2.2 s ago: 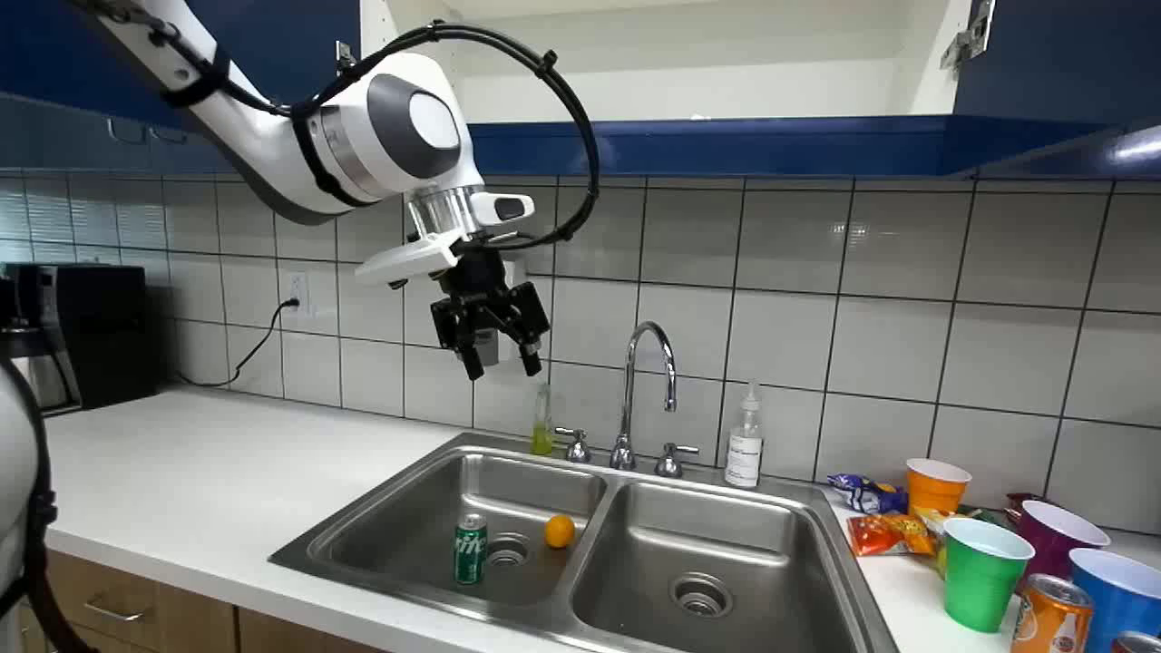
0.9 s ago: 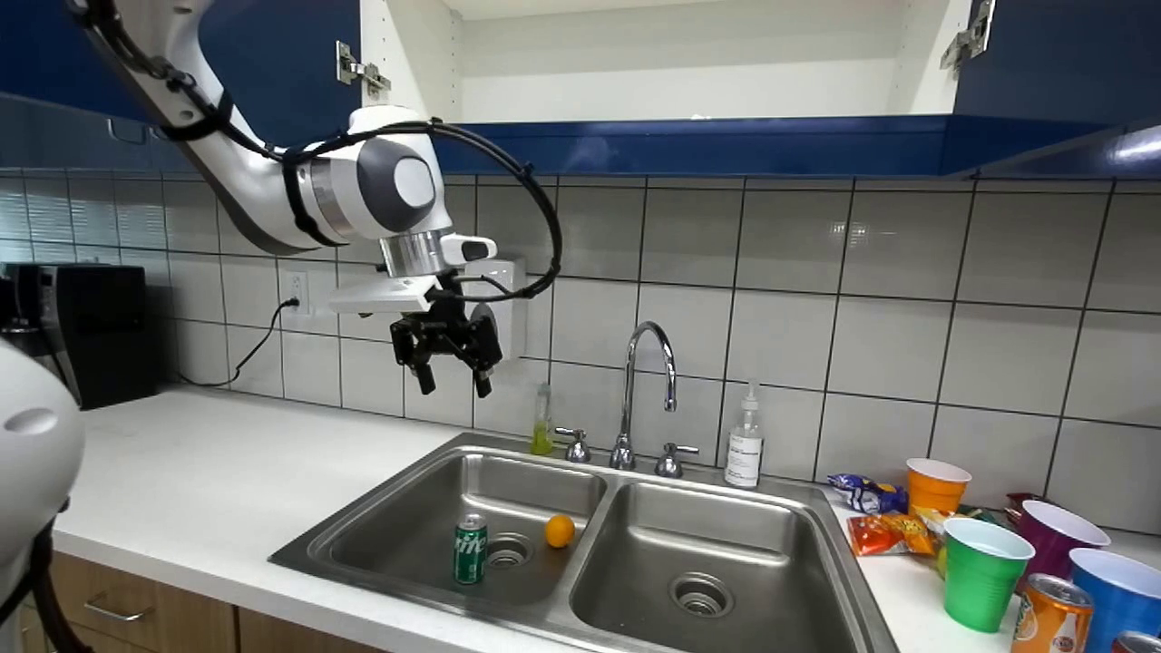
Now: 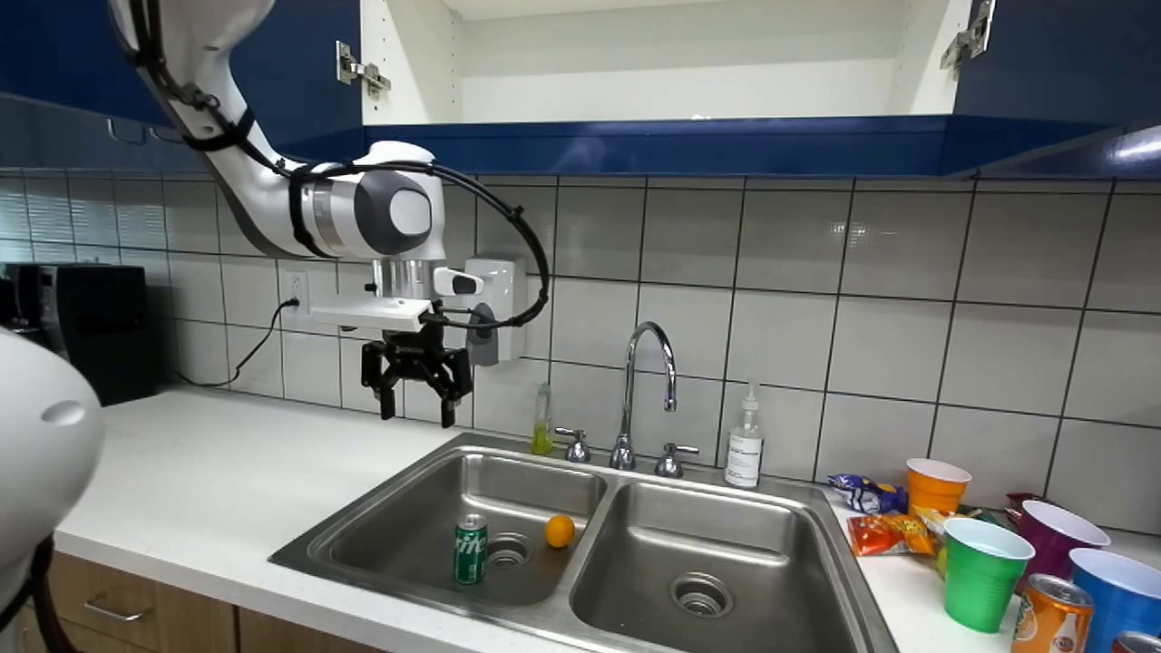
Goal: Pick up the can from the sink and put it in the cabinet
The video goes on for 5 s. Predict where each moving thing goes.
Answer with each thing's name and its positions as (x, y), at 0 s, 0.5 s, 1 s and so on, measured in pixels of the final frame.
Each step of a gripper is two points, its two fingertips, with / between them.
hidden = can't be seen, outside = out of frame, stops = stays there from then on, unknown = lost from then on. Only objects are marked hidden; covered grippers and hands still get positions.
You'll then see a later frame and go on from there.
gripper: (448, 424)/(391, 419) (444, 444)/(386, 438) (439, 474)/(380, 468) (441, 500)/(383, 497) (440, 527)/(384, 522) (446, 535)/(394, 530) (452, 538)/(402, 534) (453, 547)/(405, 543) (456, 558)/(410, 553) (460, 560)/(417, 553) (460, 557)/(419, 549)

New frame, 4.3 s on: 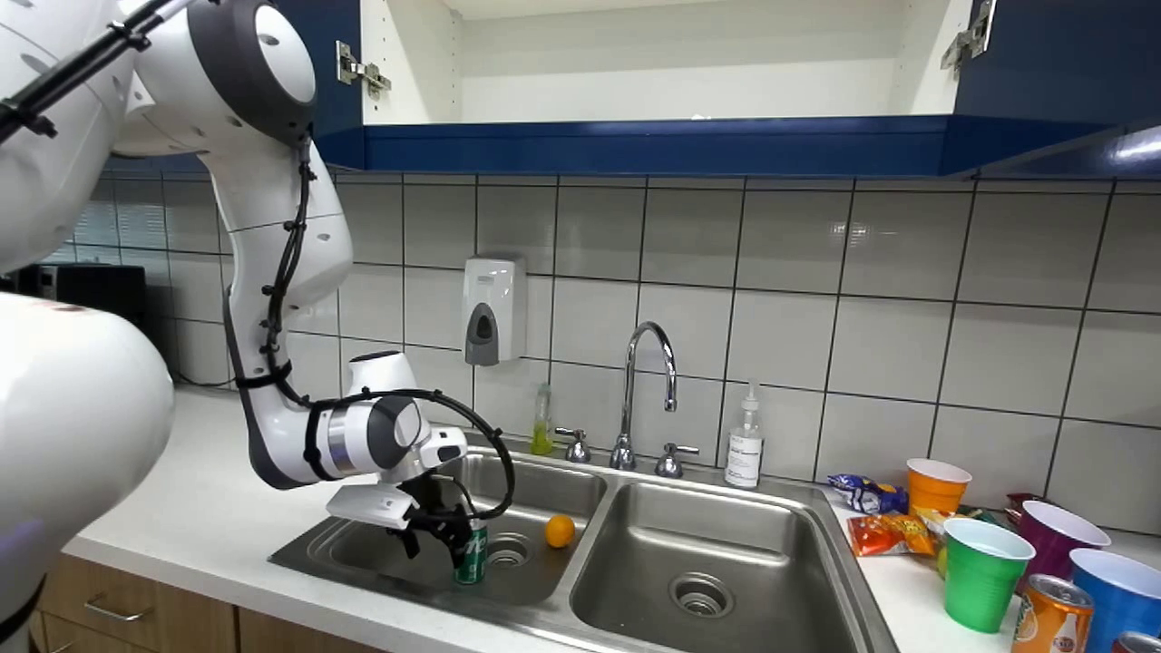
gripper: (459, 561)/(415, 555) (460, 556)/(419, 549) (464, 560)/(424, 552) (470, 559)/(431, 550) (474, 554)/(436, 546) (478, 550)/(440, 543) (481, 550)/(443, 543) stops

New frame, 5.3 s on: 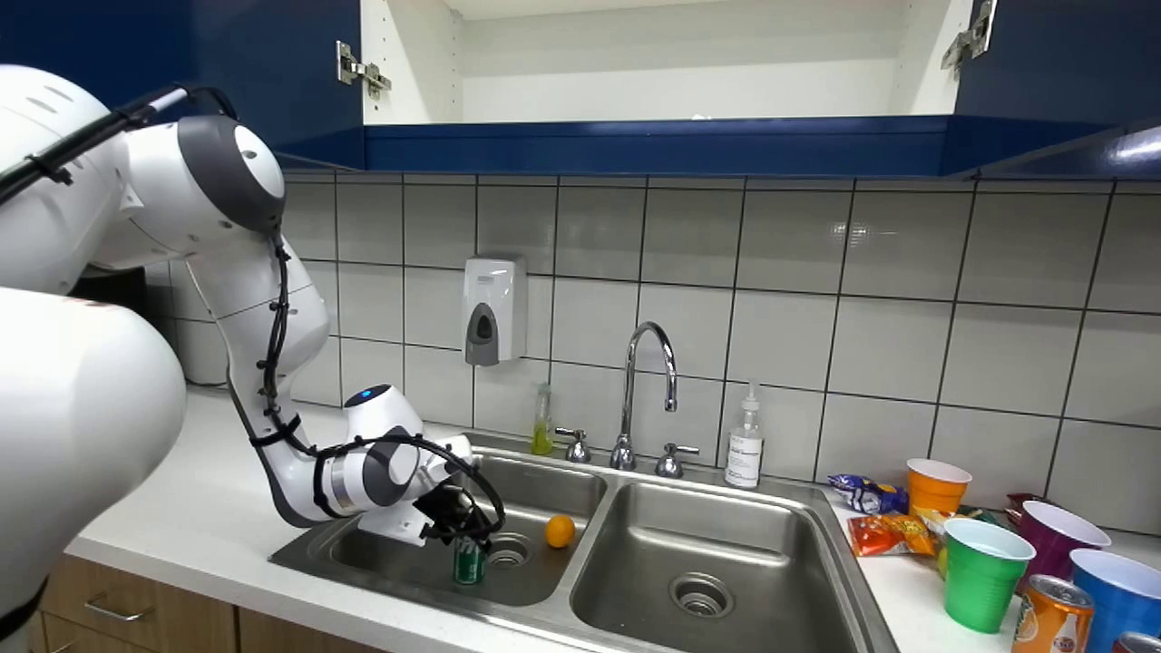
green soda can: (470, 550) (470, 550) (470, 550) (473, 551) (478, 553) (480, 535) (482, 514) (480, 505) (476, 497) (472, 489) (451, 478)
gripper: (487, 545)/(450, 541) (490, 542)/(454, 538) (487, 544)/(463, 541) (487, 544)/(463, 541) (495, 546)/(470, 543) (504, 532)/(479, 530) (500, 511)/(474, 511) (498, 498)/(470, 499) (498, 493)/(469, 495) (493, 484)/(462, 487) (474, 473)/(441, 476)

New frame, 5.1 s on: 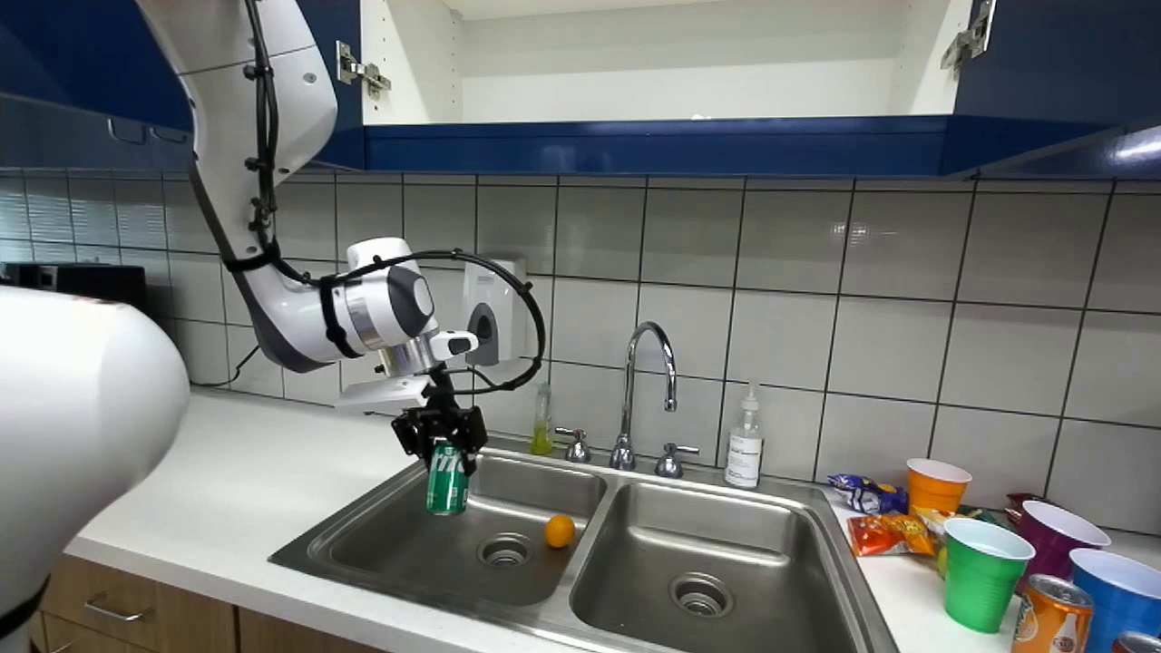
green soda can: (448, 477) (433, 469) (426, 441) (415, 421) (415, 399) (407, 380) (404, 360) (408, 336) (419, 308) (424, 288) (424, 261)
gripper: (472, 472)/(439, 476) (460, 465)/(426, 468) (453, 438)/(419, 441) (442, 419)/(409, 420) (443, 397)/(411, 399) (434, 378)/(403, 380) (429, 358)/(397, 361) (435, 332)/(402, 337) (446, 305)/(414, 311) (453, 282)/(420, 290) (454, 254)/(420, 265)

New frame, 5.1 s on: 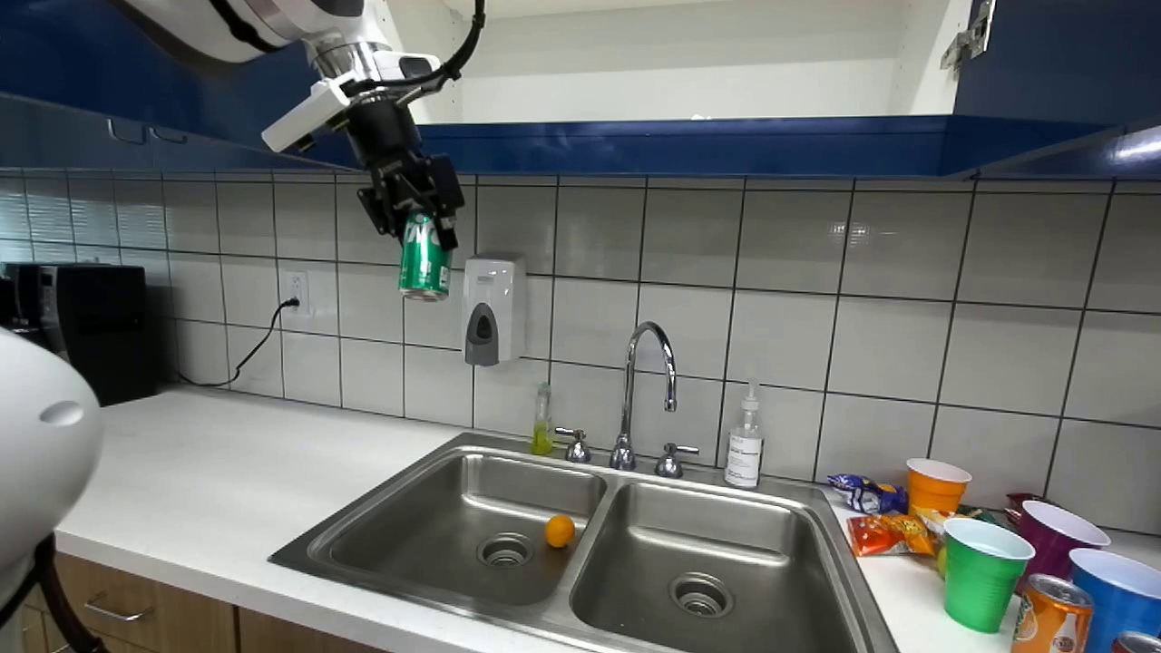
green soda can: (424, 258) (425, 234) (430, 216) (439, 202) (446, 192) (450, 194) (458, 199) (461, 189) (463, 172) (463, 155) (462, 148)
gripper: (454, 250)/(420, 261) (454, 224)/(421, 237) (457, 208)/(423, 222) (466, 195)/(433, 211) (475, 183)/(442, 199) (478, 184)/(446, 200) (487, 193)/(454, 207) (488, 183)/(456, 197) (489, 164)/(457, 179) (488, 147)/(456, 162) (488, 131)/(455, 147)

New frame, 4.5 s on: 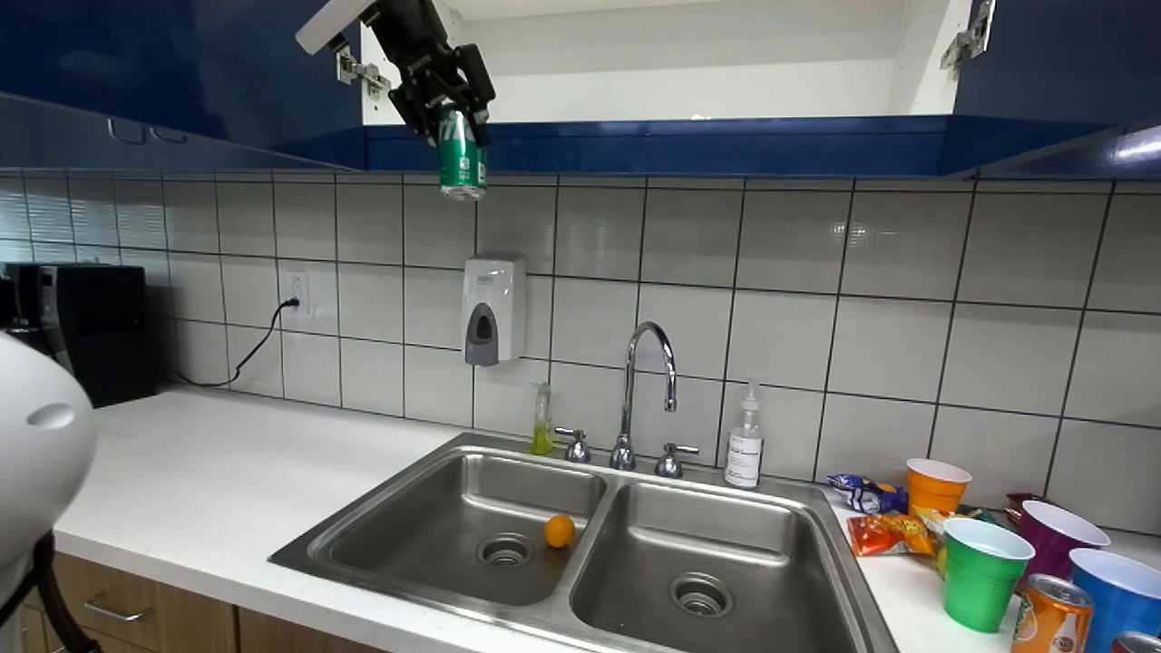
green soda can: (463, 154) (462, 148) (461, 142) (461, 136) (464, 136) (467, 134) (475, 108) (483, 89) (492, 67) (500, 55) (520, 57)
gripper: (488, 146)/(456, 161) (488, 130)/(455, 146) (487, 129)/(454, 144) (487, 129)/(454, 144) (487, 131)/(454, 146) (493, 127)/(460, 142) (500, 97)/(468, 113) (509, 78)/(478, 93) (515, 51)/(483, 66) (524, 44)/(493, 59) (543, 48)/(512, 62)

